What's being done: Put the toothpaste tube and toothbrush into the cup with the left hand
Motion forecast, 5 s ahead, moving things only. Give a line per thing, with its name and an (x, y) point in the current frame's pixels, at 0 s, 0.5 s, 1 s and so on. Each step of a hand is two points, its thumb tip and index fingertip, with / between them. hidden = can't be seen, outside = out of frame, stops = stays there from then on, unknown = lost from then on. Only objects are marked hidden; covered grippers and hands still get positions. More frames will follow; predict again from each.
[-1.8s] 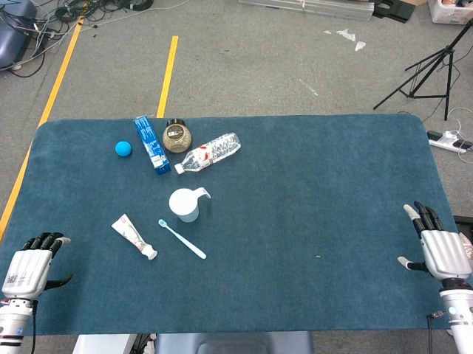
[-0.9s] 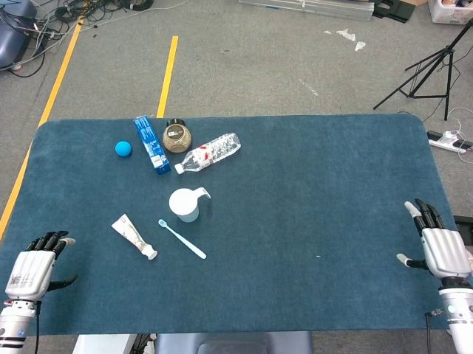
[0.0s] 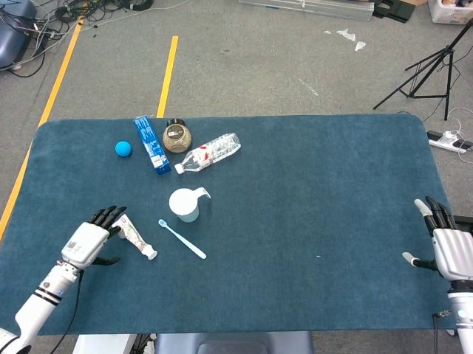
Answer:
white toothpaste tube: (134, 236) (134, 236) (134, 236) (134, 236) (137, 237) (140, 235) (138, 229) (131, 221) (137, 203) (156, 183) (175, 184)
left robot hand: (120, 258)/(123, 236) (129, 253)/(137, 230) (132, 251)/(139, 231) (137, 250)/(144, 235) (142, 245)/(146, 235) (142, 240)/(145, 231) (138, 233)/(139, 223) (129, 224)/(127, 212) (134, 205)/(130, 191) (152, 184)/(147, 169) (171, 185)/(167, 170)
right robot hand: (403, 254)/(415, 200) (407, 252)/(423, 198) (406, 252)/(422, 198) (407, 252)/(423, 198) (407, 252)/(423, 198) (407, 252)/(423, 198) (407, 252)/(423, 198) (407, 252)/(423, 198) (408, 253)/(425, 198) stops

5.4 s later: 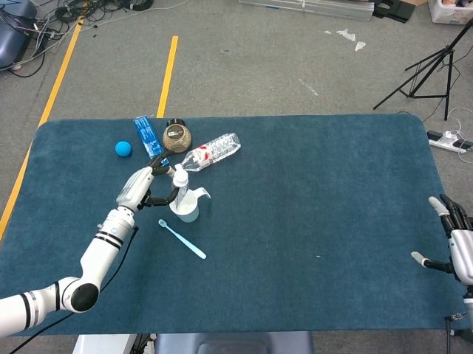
white toothpaste tube: (180, 187) (185, 194) (189, 199) (188, 202) (184, 202) (178, 200) stops
left robot hand: (177, 188)/(174, 175) (182, 194)/(179, 181) (186, 200)/(183, 188) (185, 204)/(182, 191) (183, 205)/(183, 191) (181, 205)/(185, 188) (174, 203)/(177, 177) (159, 213)/(156, 175) (142, 231)/(143, 194) (136, 248)/(147, 220) (164, 256)/(179, 240)
right robot hand: (412, 253)/(430, 198) (412, 253)/(432, 197) (413, 253)/(433, 197) (413, 253)/(433, 197) (413, 253)/(433, 197) (413, 253)/(433, 197) (413, 253)/(432, 197) (412, 253)/(430, 198) (411, 253)/(430, 198) (413, 253)/(432, 197) (417, 252)/(440, 196)

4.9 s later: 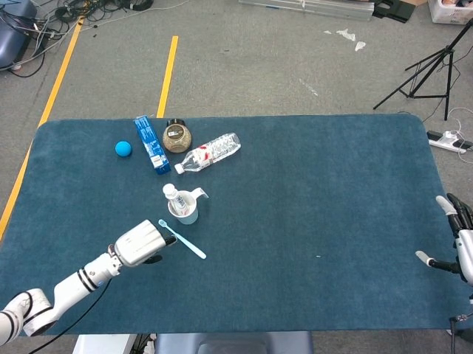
light blue toothbrush: (183, 240) (183, 240) (183, 240) (183, 240) (182, 241) (181, 242) (177, 245) (174, 245) (171, 243) (175, 234) (179, 218)
left robot hand: (162, 257)/(176, 240) (175, 251)/(190, 238) (181, 249)/(195, 238) (184, 248)/(197, 239) (186, 248)/(197, 241) (186, 249)/(195, 242) (183, 252)/(191, 244) (182, 251)/(187, 243) (182, 248)/(181, 239) (187, 236)/(186, 225) (189, 217)/(184, 207)
right robot hand: (416, 252)/(438, 196) (423, 251)/(449, 195) (427, 250)/(454, 194) stops

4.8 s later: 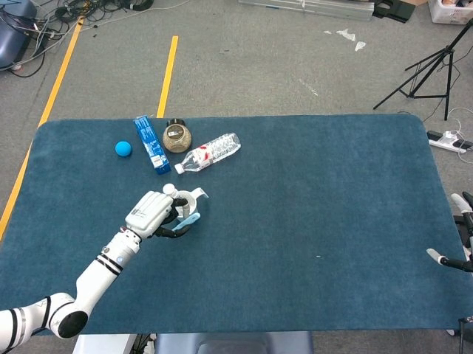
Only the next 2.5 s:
light blue toothbrush: (179, 226) (178, 206) (178, 205) (178, 206) (179, 209) (180, 211)
left robot hand: (189, 226)/(186, 215) (188, 202)/(183, 195) (185, 200)/(179, 194) (184, 203)/(178, 196) (182, 205)/(181, 194) (176, 209)/(179, 190)

